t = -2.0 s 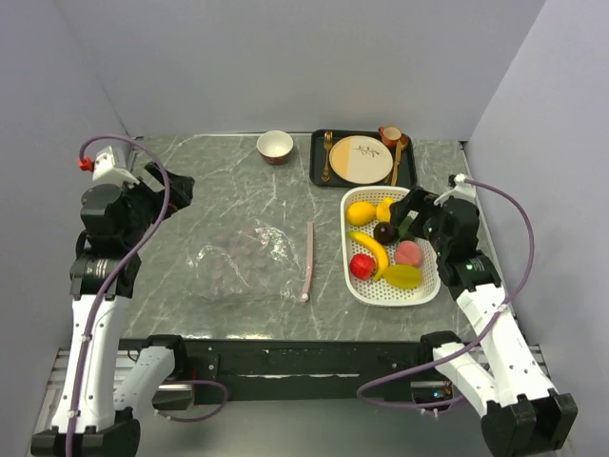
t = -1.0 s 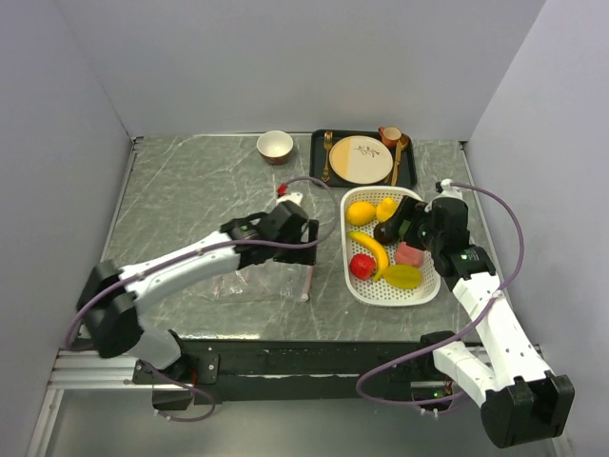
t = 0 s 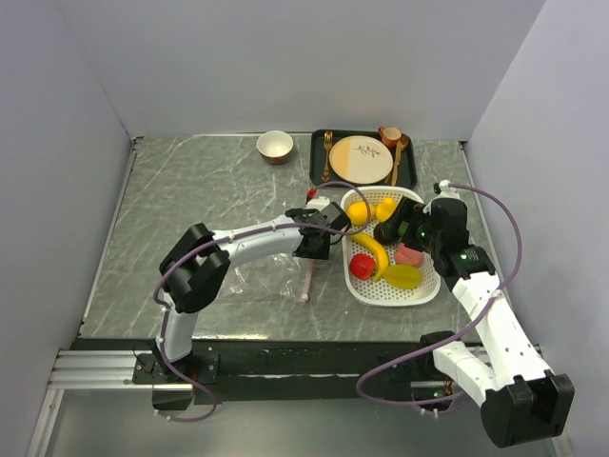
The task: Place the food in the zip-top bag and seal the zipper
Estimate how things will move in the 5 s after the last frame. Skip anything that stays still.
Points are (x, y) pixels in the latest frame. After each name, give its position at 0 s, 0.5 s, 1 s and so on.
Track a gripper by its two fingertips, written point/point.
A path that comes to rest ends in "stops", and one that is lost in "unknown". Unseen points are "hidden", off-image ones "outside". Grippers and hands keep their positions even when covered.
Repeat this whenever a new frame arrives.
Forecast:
clear zip-top bag: (250, 260) (250, 260) (250, 258) (252, 254) (254, 252) (256, 250) (261, 250) (263, 250) (259, 245) stops
robot's left gripper: (303, 254)/(317, 255) (305, 257)/(313, 257) (308, 257)/(308, 257) (300, 242)/(300, 242) (295, 239)/(295, 239) (296, 238)/(296, 238) (290, 239)/(290, 239) (262, 231)/(270, 230) (291, 250)/(314, 249) (293, 248)/(304, 247) (286, 244)/(299, 243)
robot's right gripper: (383, 225)/(412, 235) (383, 225)/(411, 235) (383, 225)/(411, 236) (356, 231)/(375, 240) (323, 241)/(336, 246) (303, 238)/(315, 242) (306, 241)/(306, 241) (307, 240)/(307, 240) (295, 228)/(295, 228) (298, 233)/(298, 233) (299, 233)/(299, 233)

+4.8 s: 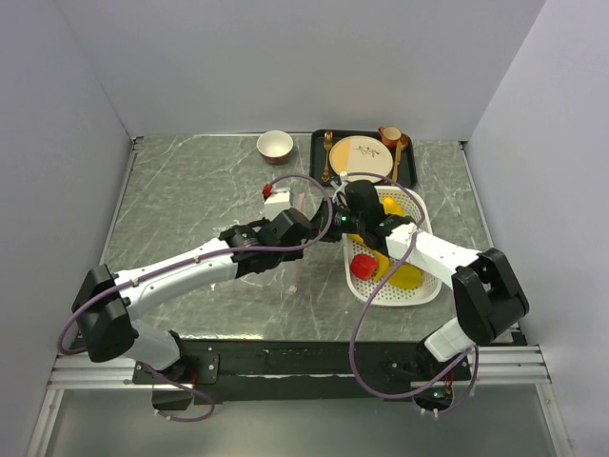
red apple: (364, 266) (364, 266) (364, 266) (364, 266) (364, 266) (364, 266) (362, 266) (363, 256) (354, 244) (327, 238) (311, 239)
robot's left gripper: (287, 246)/(297, 246) (289, 244)/(297, 244) (284, 242)/(284, 242) (273, 237)/(273, 237) (283, 243)/(283, 243) (290, 241)/(290, 241) stops
robot's right gripper: (299, 234)/(299, 234) (299, 233)/(299, 233) (306, 236)/(306, 236) (310, 241)/(312, 241) (333, 217)/(352, 222) (367, 256)/(390, 263) (353, 259)/(375, 266) (357, 257)/(370, 261) (352, 243)/(365, 247) (322, 234)/(334, 237) (305, 240)/(317, 242)

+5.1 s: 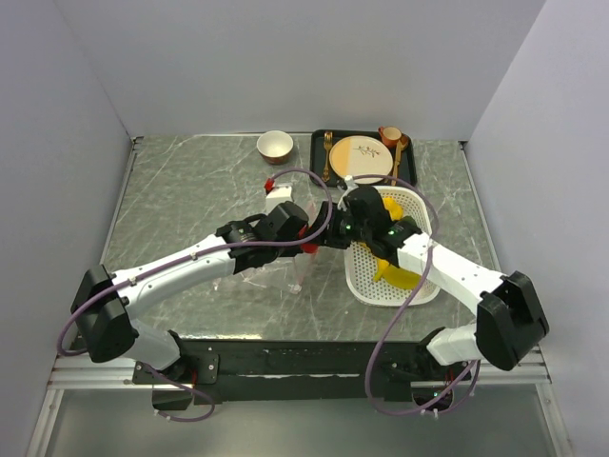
red apple: (308, 240) (305, 239) (272, 252) stops
pink peach: hidden hidden (409, 254) (409, 254) (410, 254) (410, 254) (408, 252) (400, 248) (378, 240) (352, 230) (318, 244)
robot's right gripper: (302, 239)/(315, 241) (298, 238)/(316, 239) (328, 217)/(355, 221) (387, 242)/(416, 256) (397, 245)/(426, 259) (396, 245)/(424, 259) (399, 247)/(421, 257) (393, 242)/(413, 252) (382, 227)/(401, 236) (351, 228)/(365, 233) (315, 240)/(329, 243)

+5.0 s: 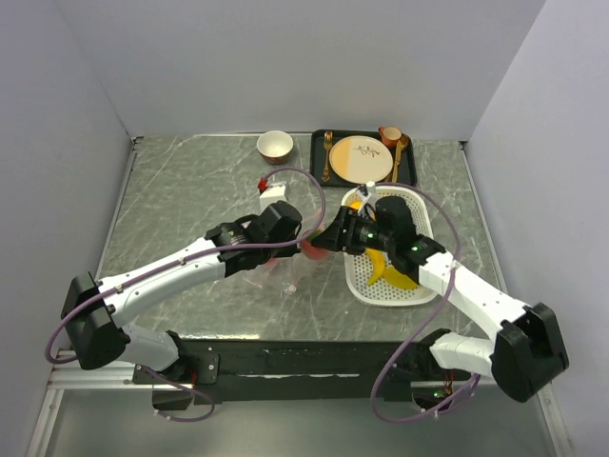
red apple: (271, 254) (272, 255) (262, 255) (253, 254) stops
pink peach: (315, 245) (307, 242) (279, 254) (259, 256) stops
robot's left gripper: (294, 242)/(294, 242) (297, 243)/(297, 243) (290, 232)/(290, 232) (279, 230)/(279, 230) (285, 236)/(285, 236) stops
robot's right gripper: (314, 241)/(328, 243) (302, 237)/(317, 240) (306, 222)/(330, 226) (364, 217)/(393, 228) (376, 224)/(405, 236) (374, 209)/(396, 216) (370, 205)/(392, 211) (373, 204)/(395, 209) (377, 203)/(391, 206) (378, 203)/(392, 206) (382, 206)/(397, 210)

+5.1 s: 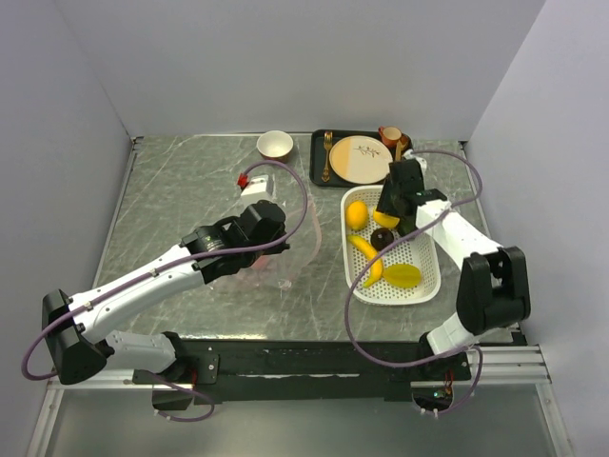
clear zip-top bag: (265, 245) (265, 246) (265, 246) (265, 246) (266, 246) (266, 246) (266, 245) (266, 245) (266, 245) (244, 235) (217, 234)
red apple: (249, 255) (249, 255) (249, 255) (249, 255) hidden hidden hidden hidden hidden hidden (184, 246)
pink peach: (255, 256) (255, 256) (255, 256) (256, 256) (256, 256) (257, 257) (253, 257) (245, 263) (244, 264) (221, 263) (189, 272)
yellow pear: (386, 214) (381, 215) (367, 227) (339, 229) (323, 231) (309, 233) (296, 241) (273, 256) (267, 259) (242, 247) (207, 242)
robot's left gripper: (285, 235)/(285, 235) (287, 236)/(287, 236) (289, 235)/(289, 235) (290, 236)/(290, 236) (290, 236)/(290, 236) (292, 238)/(292, 238) (285, 233)/(285, 233) (284, 233)/(284, 233) (284, 232)/(284, 232) (230, 201)/(230, 201) (211, 203)/(211, 203)
robot's right gripper: (384, 207)/(398, 211) (381, 209)/(395, 214) (370, 220)/(382, 225) (343, 225)/(354, 227) (322, 231)/(333, 231) (308, 231)/(320, 231) (301, 226)/(323, 225) (316, 222)/(338, 222) (313, 244)/(326, 245) (284, 190)/(284, 190) (249, 208)/(249, 208)

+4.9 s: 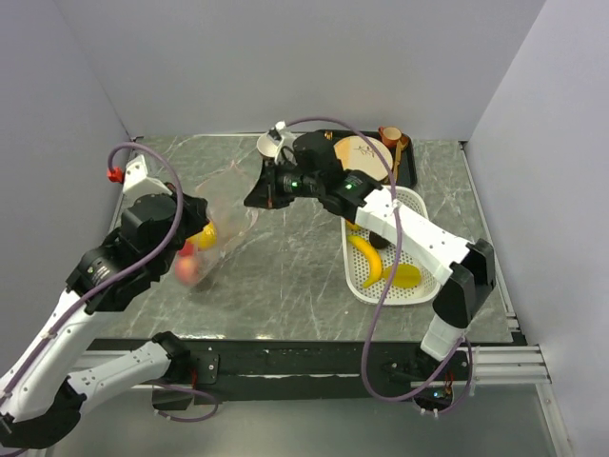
clear zip-top bag: (211, 227) (233, 251) (240, 250) (245, 250) (248, 250) stops
pink peach: (187, 268) (193, 280) (196, 283) (201, 284) stops
yellow pear: (204, 234) (216, 263) (223, 264) (229, 264) stops
dark purple round fruit: (380, 237) hidden hidden (380, 237) (380, 237) (377, 235) (376, 223) (365, 219) (329, 226) (299, 234) (287, 245)
robot's left gripper: (205, 200)/(205, 200) (245, 229)/(245, 229) (269, 231)/(269, 231) (278, 232)/(278, 232) (282, 229)/(282, 229) (286, 230)/(286, 230) (290, 231)/(290, 231) (285, 230)/(285, 230) stops
robot's right gripper: (246, 201)/(246, 201) (279, 248)/(279, 248) (292, 229)/(314, 229) (364, 220)/(394, 229) (370, 238)/(398, 246) (368, 230)/(389, 236) (366, 225)/(386, 231) (357, 216)/(375, 223) (316, 228)/(333, 232) (289, 226)/(306, 229) (281, 226)/(299, 228)

